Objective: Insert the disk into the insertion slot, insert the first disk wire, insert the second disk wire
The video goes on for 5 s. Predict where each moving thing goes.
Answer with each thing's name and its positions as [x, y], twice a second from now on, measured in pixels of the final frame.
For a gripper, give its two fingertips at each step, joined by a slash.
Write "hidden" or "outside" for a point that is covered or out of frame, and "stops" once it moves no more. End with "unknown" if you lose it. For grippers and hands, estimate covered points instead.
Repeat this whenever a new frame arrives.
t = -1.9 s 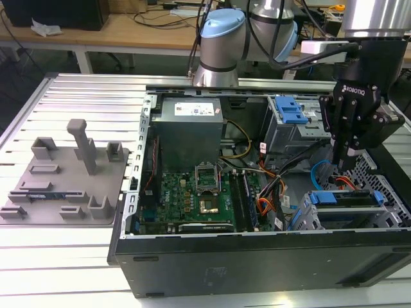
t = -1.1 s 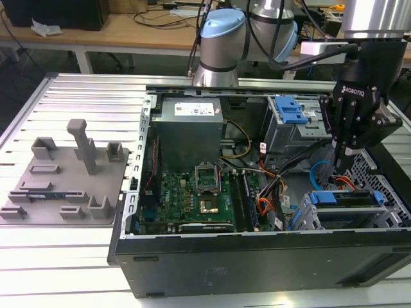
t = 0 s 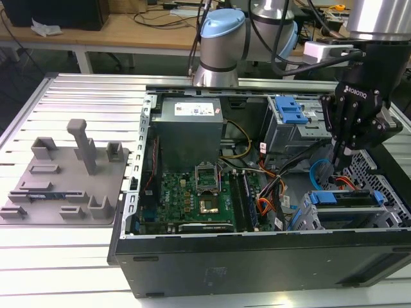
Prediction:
gripper: [339, 163]/[341, 165] [338, 161]/[341, 164] [340, 166]/[342, 168] [343, 172]/[346, 175] [342, 172]/[344, 174] [336, 164]/[338, 167] [336, 168]/[338, 171] [343, 170]/[345, 173] [343, 170]/[344, 173] [346, 177]/[348, 180] [347, 178]/[348, 181]

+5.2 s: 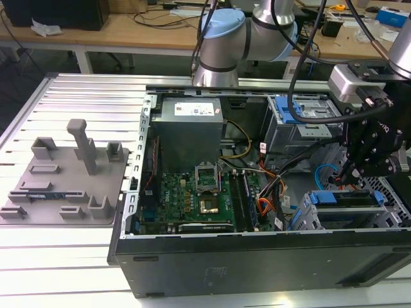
gripper: [347, 178]/[348, 181] [347, 178]/[348, 181] [347, 178]/[349, 181] [349, 181]/[351, 185] [351, 184]/[353, 188] [352, 185]/[354, 188] [352, 185]/[354, 189] [352, 186]/[354, 189] [352, 187]/[353, 190] stops

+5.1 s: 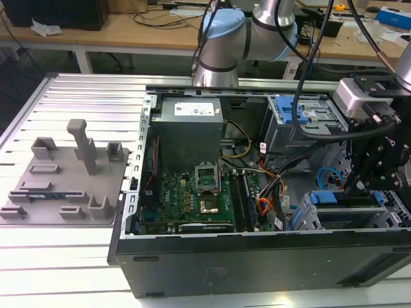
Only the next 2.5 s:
gripper: [351, 189]/[353, 192] [349, 192]/[351, 195] [349, 188]/[354, 196] [355, 180]/[360, 187] [365, 166]/[369, 172] [370, 165]/[370, 166]

